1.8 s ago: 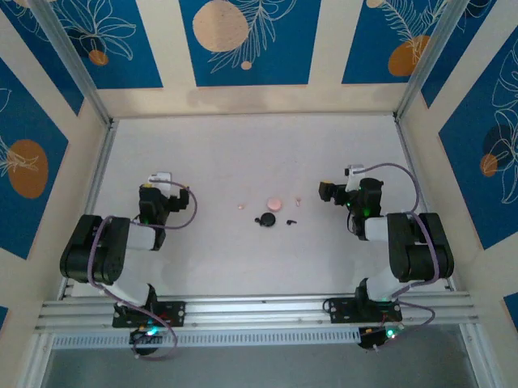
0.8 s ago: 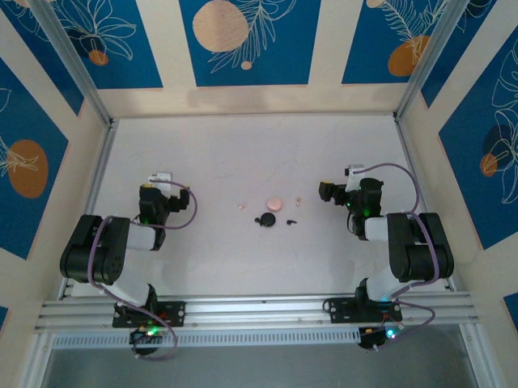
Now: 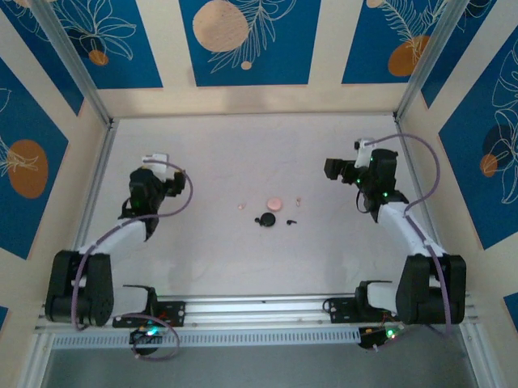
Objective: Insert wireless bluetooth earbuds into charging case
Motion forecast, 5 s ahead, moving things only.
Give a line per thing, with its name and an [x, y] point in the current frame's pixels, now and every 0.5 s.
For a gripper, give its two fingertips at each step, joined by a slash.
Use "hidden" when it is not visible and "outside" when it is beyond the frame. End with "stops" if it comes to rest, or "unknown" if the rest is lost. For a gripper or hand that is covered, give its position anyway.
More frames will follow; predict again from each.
pink charging case: [274, 205] [274, 205] [274, 205] [274, 205] [274, 205] hidden hidden [268, 182] hidden hidden hidden
robot's left gripper: [155, 167]/[179, 169] [173, 175]/[191, 175] [176, 191]/[193, 189] [178, 193]/[196, 191] [179, 193]/[196, 191] [180, 192]/[196, 190] [193, 171]/[207, 170] [214, 166]/[224, 166] [238, 183]/[247, 185] stops
robot's right gripper: [338, 158]/[366, 161] [309, 174]/[337, 178] [282, 193]/[302, 195] [272, 199]/[292, 199] [272, 201]/[289, 202] [275, 201]/[286, 201] [279, 183]/[290, 179] [271, 182]/[278, 171] [254, 183]/[258, 170] [247, 180]/[250, 167] [245, 181]/[248, 168]

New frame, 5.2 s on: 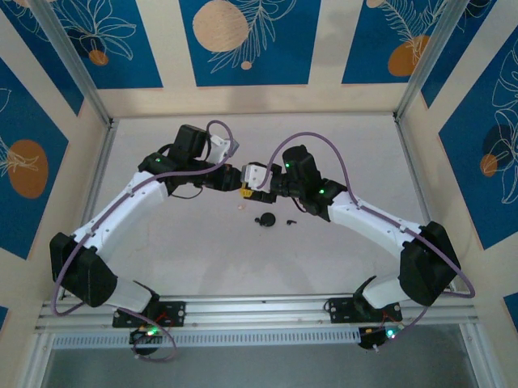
pink charging case: hidden [246, 186] [253, 182] [255, 182] [254, 184] [256, 192] [247, 200] [247, 199] [247, 198] [247, 198] [242, 202]
robot's left gripper: [242, 182]/[245, 182] [244, 186]/[247, 188] [251, 184]/[252, 187] [253, 183]/[253, 187] [251, 182]/[252, 192] [241, 191]/[244, 206] [243, 199]/[246, 212] [245, 199]/[246, 205] [245, 200]/[246, 204] [246, 200]/[246, 204] [238, 207]/[240, 210]
robot's right gripper: [245, 182]/[249, 167] [264, 178]/[272, 156] [264, 190]/[266, 172] [260, 185]/[260, 174] [259, 183]/[259, 179] [265, 190]/[265, 185] [258, 196]/[258, 191] [256, 195]/[256, 191] [255, 195]/[256, 181] [260, 183]/[262, 170] [273, 174]/[278, 164]

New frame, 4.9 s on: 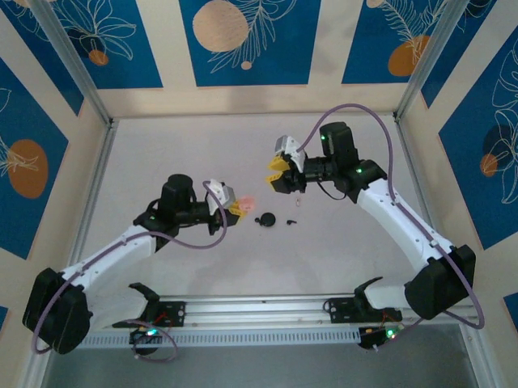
pink charging case: [244, 204] [230, 196] [230, 197] [230, 197] [231, 197] [234, 198] [236, 199] [240, 199] [249, 196] [257, 195] [264, 194]
robot's left gripper: [243, 208]/[244, 211] [229, 199]/[231, 201] [229, 201]/[231, 203] [230, 200]/[232, 202] [230, 200]/[232, 202] [230, 200]/[232, 202] [234, 203]/[235, 205] [240, 203]/[242, 205] [249, 200]/[251, 202] [256, 196]/[258, 198] [266, 199]/[268, 202]
robot's right gripper: [269, 174]/[274, 163] [286, 168]/[294, 164] [301, 191]/[310, 192] [301, 196]/[310, 196] [299, 198]/[308, 197] [301, 197]/[307, 197] [302, 200]/[307, 200] [303, 194]/[307, 194] [302, 197]/[307, 198] [303, 200]/[308, 201] [303, 192]/[307, 193]

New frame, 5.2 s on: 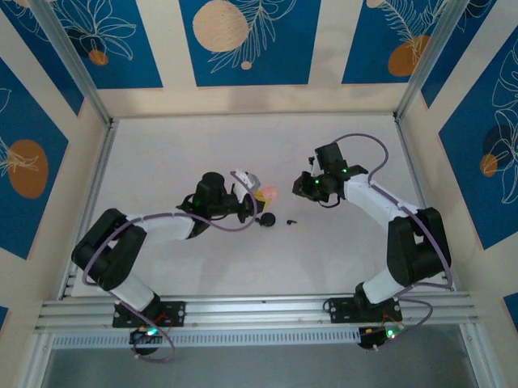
robot's right gripper: [301, 188]/[305, 190] [296, 181]/[300, 183] [285, 178]/[289, 180] [281, 182]/[285, 183] [279, 182]/[283, 183] [277, 182]/[282, 183] [273, 182]/[284, 183] [274, 172]/[288, 173] [289, 167]/[298, 168] [289, 180]/[295, 181] [283, 182]/[288, 184]

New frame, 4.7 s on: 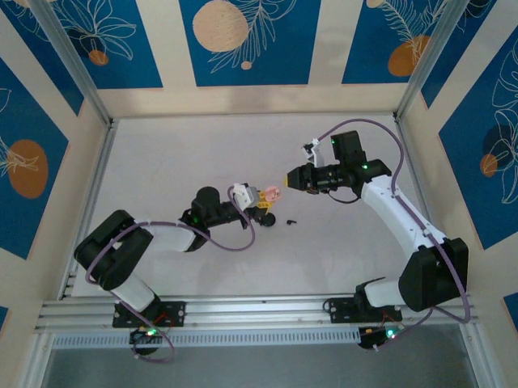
robot's right gripper: [288, 181]/[293, 182] [281, 184]/[286, 185] [281, 186]/[285, 187] [283, 192]/[287, 193] [285, 185]/[293, 185] [283, 188]/[291, 188] [282, 190]/[291, 191] [282, 190]/[293, 190] [286, 186]/[292, 186] [285, 188]/[289, 189] [283, 195]/[287, 195]

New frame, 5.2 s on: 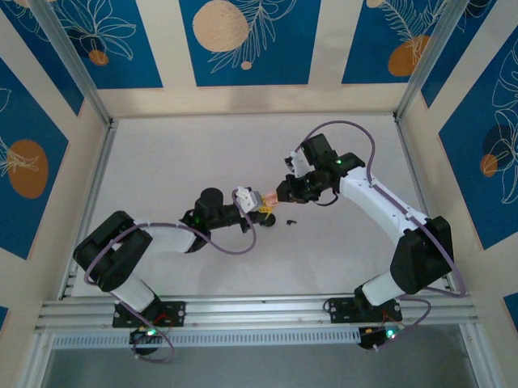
pink charging case: [271, 200] [262, 195] [227, 183] [207, 180] [194, 185] [191, 185] [192, 184] [192, 184] [193, 184] [203, 188] [226, 198]
pink earbud: [272, 198] [262, 193] [226, 183] [206, 179] [192, 184] [189, 184] [190, 183] [190, 183] [192, 183] [202, 187] [225, 197]
robot's left gripper: [271, 203]/[272, 206] [262, 197]/[264, 199] [227, 186]/[230, 187] [207, 184]/[210, 184] [195, 190]/[197, 190] [192, 188]/[195, 189] [193, 187]/[195, 188] [193, 188]/[196, 188] [194, 188]/[196, 189] [197, 188]/[200, 189] [226, 202]/[228, 204]
robot's right gripper: [283, 196]/[287, 196] [286, 181]/[296, 182] [270, 184]/[282, 184] [246, 191]/[258, 184] [244, 194]/[243, 181] [247, 206]/[242, 197] [246, 206]/[241, 198] [246, 206]/[243, 201] [246, 204]/[244, 202] [263, 199]/[263, 196] [279, 198]/[280, 196]

